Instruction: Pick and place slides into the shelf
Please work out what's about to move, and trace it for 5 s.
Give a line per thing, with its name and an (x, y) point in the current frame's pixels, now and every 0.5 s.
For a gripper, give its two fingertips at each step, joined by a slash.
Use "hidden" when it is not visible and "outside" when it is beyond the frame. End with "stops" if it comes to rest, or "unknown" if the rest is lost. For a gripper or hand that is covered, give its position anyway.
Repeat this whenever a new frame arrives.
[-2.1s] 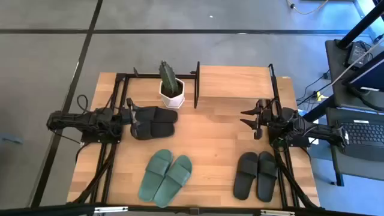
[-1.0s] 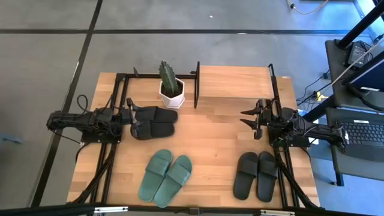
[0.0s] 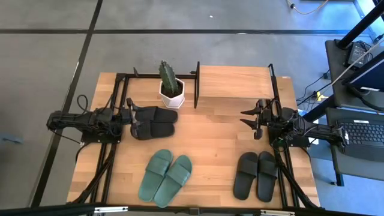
robot's left gripper: (150, 110)/(151, 119) (150, 110)/(151, 119) (150, 110)/(151, 119) (150, 110)/(151, 119) (150, 110)/(151, 119) (150, 110)/(151, 119) (150, 110)/(151, 119) (150, 110)/(151, 119) (150, 110)/(151, 119) (150, 112)/(150, 122) (157, 124)/(154, 134)

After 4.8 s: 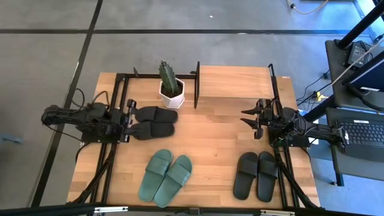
green slide sandal: (173, 181) (173, 181) (173, 181) (173, 181) (173, 181) (173, 181) (175, 180) (183, 173) (193, 142) (203, 123) (207, 113)
robot's left gripper: (149, 118)/(147, 129) (165, 130)/(162, 140) (172, 155)/(169, 164) (175, 169)/(172, 179) (177, 172)/(174, 181) (179, 168)/(177, 175) (180, 173)/(180, 173) (189, 166)/(189, 166) (196, 126)/(196, 126) (205, 109)/(205, 109) (206, 102)/(206, 102)
robot's right gripper: (241, 118)/(242, 112) (241, 118)/(242, 112) (241, 119)/(241, 113) (241, 119)/(241, 113) (241, 119)/(241, 113) (241, 119)/(241, 113) (240, 119)/(241, 113) (241, 118)/(241, 113) (242, 116)/(243, 110) (244, 115)/(245, 109) (231, 110)/(232, 103)

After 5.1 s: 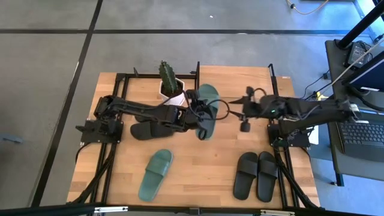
green slide sandal: (208, 111) (207, 110) (208, 113) (208, 113) (208, 113) (217, 106) (232, 93) (244, 82) (241, 80) (240, 78) (238, 78)
robot's left gripper: (207, 100)/(207, 100) (206, 99)/(206, 99) (206, 103)/(206, 103) (206, 102)/(207, 104) (207, 104)/(208, 109) (192, 110)/(194, 117) (181, 114)/(184, 120) (177, 130)/(178, 137) (176, 133)/(176, 140) stops
robot's right gripper: (227, 111)/(228, 104) (214, 111)/(216, 105) (213, 107)/(216, 102) (214, 105)/(214, 105) (214, 105)/(214, 105) (220, 102)/(221, 102) (247, 81)/(247, 81) (251, 75)/(251, 75) (243, 74)/(243, 74) (247, 71)/(247, 71) (246, 71)/(246, 71)

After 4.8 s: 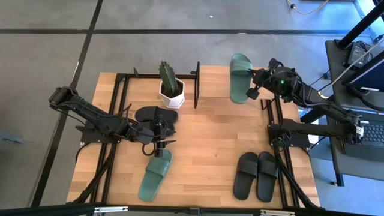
green slide sandal: (241, 78) (234, 79) (230, 79) stops
robot's right gripper: (248, 70)/(248, 70) (241, 70)/(241, 70) (236, 69)/(236, 69) (233, 68)/(233, 68) (233, 72)/(233, 72) (233, 74)/(234, 72) (232, 77)/(235, 71) (233, 76)/(238, 69) (235, 93)/(238, 84) (237, 136)/(232, 126) (222, 147)/(219, 138)

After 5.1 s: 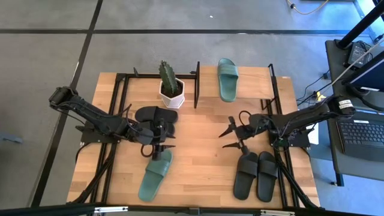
green slide sandal: (155, 175) (155, 175) (155, 175) (155, 175) (155, 175) (164, 167) (187, 125) (207, 83) (210, 78) stops
robot's left gripper: (175, 139)/(175, 146) (173, 153)/(171, 161) (165, 169)/(164, 176) (157, 166)/(156, 172) (157, 165)/(156, 168) (161, 155)/(161, 155) (185, 110)/(185, 110) (203, 67)/(203, 67) stops
robot's right gripper: (222, 147)/(219, 138) (219, 140)/(218, 131) stops

